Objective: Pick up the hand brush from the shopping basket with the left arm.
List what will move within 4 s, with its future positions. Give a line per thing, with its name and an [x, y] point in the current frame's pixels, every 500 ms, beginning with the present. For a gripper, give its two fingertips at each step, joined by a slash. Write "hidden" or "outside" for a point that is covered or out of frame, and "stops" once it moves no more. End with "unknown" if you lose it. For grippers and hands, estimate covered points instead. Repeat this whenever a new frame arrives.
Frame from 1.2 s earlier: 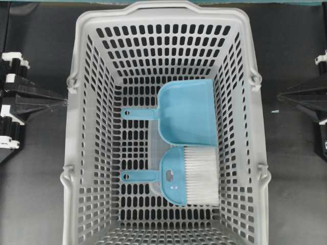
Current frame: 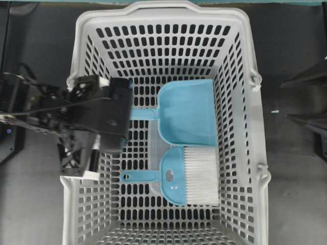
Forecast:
blue hand brush with white bristles: [179, 176] [179, 176] [179, 176] [179, 176] [179, 176] [179, 177] [183, 177] [190, 161] [192, 152]
robot's left gripper: [128, 140]/[127, 144] [137, 135]/[134, 173] [139, 148]/[138, 186] [143, 156]/[142, 192] [143, 160]/[142, 195] [143, 168]/[142, 188] [144, 176]/[143, 187] [143, 167]/[143, 181] [146, 154]/[145, 170]
robot's right gripper: [297, 124]/[293, 82] [298, 128]/[293, 83] [298, 130]/[292, 85] [296, 131]/[290, 87] stops

